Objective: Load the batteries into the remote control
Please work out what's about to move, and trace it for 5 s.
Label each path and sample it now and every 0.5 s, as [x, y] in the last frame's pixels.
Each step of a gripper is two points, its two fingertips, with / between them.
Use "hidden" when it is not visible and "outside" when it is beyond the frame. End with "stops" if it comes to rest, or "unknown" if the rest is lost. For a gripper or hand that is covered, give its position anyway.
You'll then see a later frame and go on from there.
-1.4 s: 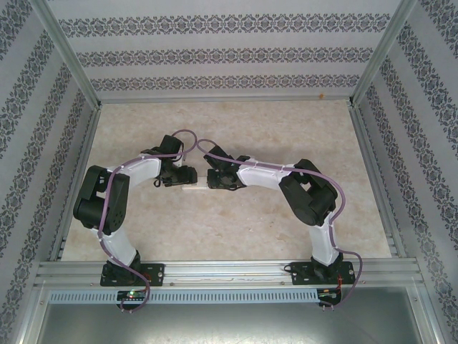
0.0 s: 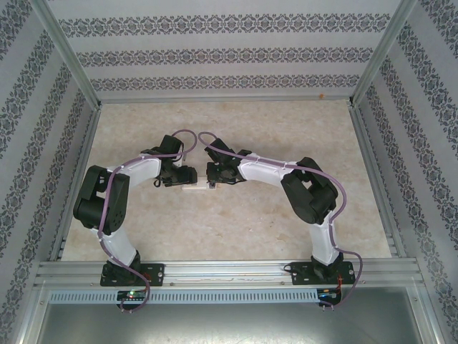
robot's left gripper: [179, 182]/[193, 181] [179, 182]/[193, 180] [179, 182]/[193, 180] [179, 182]/[193, 180] [179, 181]/[194, 180] [179, 181]/[194, 180] [179, 181]/[194, 180] [171, 171]/[194, 169] [168, 164]/[190, 164] [168, 171]/[190, 172] [168, 171]/[190, 172]
robot's right gripper: [212, 176]/[216, 176] [215, 176]/[220, 176] [214, 177]/[217, 177] [213, 178]/[215, 178] [210, 183]/[212, 183] [214, 180]/[218, 181] [210, 183]/[213, 183] [217, 157]/[234, 151] [244, 165]/[256, 146] [249, 168]/[255, 153] [248, 166]/[251, 157]

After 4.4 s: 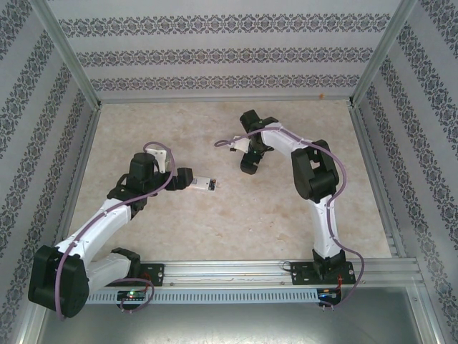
robot's left gripper: [168, 171]/[190, 172] [168, 171]/[190, 172] [158, 166]/[182, 166] [139, 169]/[165, 165] [140, 171]/[165, 167] [143, 173]/[168, 170] [167, 177]/[186, 173] [173, 179]/[190, 175] stops
robot's right gripper: [248, 169]/[256, 152] [249, 167]/[252, 157] [225, 178]/[227, 167] [213, 188]/[216, 178] [211, 190]/[215, 179] [210, 191]/[215, 177] [223, 177]/[238, 176] [207, 187]/[223, 190] [208, 185]/[220, 187] stops

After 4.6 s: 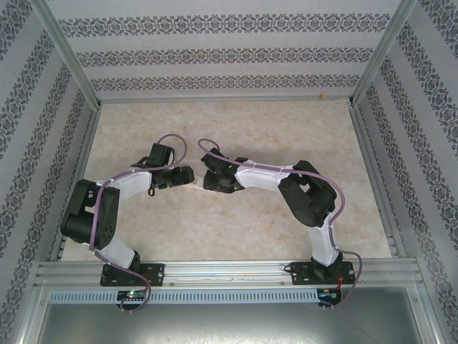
robot's left gripper: [173, 181]/[190, 177] [173, 182]/[191, 178] [173, 182]/[191, 178] [173, 182]/[191, 178] [174, 182]/[191, 178] [174, 182]/[191, 178] [174, 182]/[191, 178] [174, 181]/[191, 178] [174, 181]/[191, 178] [167, 178]/[187, 171] [143, 172]/[160, 158]
robot's right gripper: [209, 185]/[218, 186] [210, 184]/[220, 186] [209, 182]/[218, 185] [208, 182]/[217, 186] [209, 183]/[219, 187] [207, 181]/[221, 187] [212, 180]/[221, 184] [212, 183]/[219, 186] [209, 182]/[214, 184] [200, 175]/[217, 171] [192, 188]/[205, 173]

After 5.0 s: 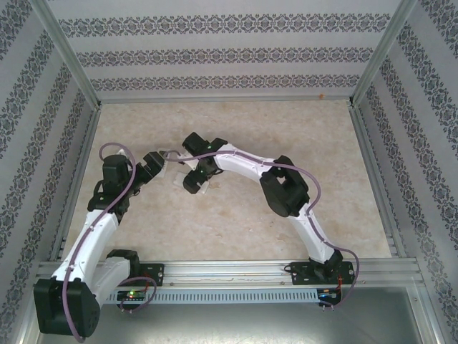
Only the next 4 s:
white remote control with orange display: [191, 183] [187, 177] [178, 174] [175, 174] [180, 165] [180, 161] stops
white battery cover: [203, 187] [196, 185] [182, 184] [177, 185] hidden hidden hidden hidden hidden
robot's left gripper: [143, 172]/[160, 158] [147, 183]/[161, 166] [164, 174]/[171, 163] [170, 170]/[172, 167] [180, 158]/[184, 158] [173, 159]/[177, 161] [180, 153]/[188, 158] [153, 144]/[181, 142] [124, 176]/[149, 173]
robot's right gripper: [192, 187]/[205, 173] [194, 190]/[201, 180] [174, 177]/[183, 175] [171, 180]/[181, 179] [226, 151]/[244, 157] [232, 158]/[250, 164] [240, 155]/[258, 163] [299, 154]/[321, 163] [299, 165]/[323, 168]

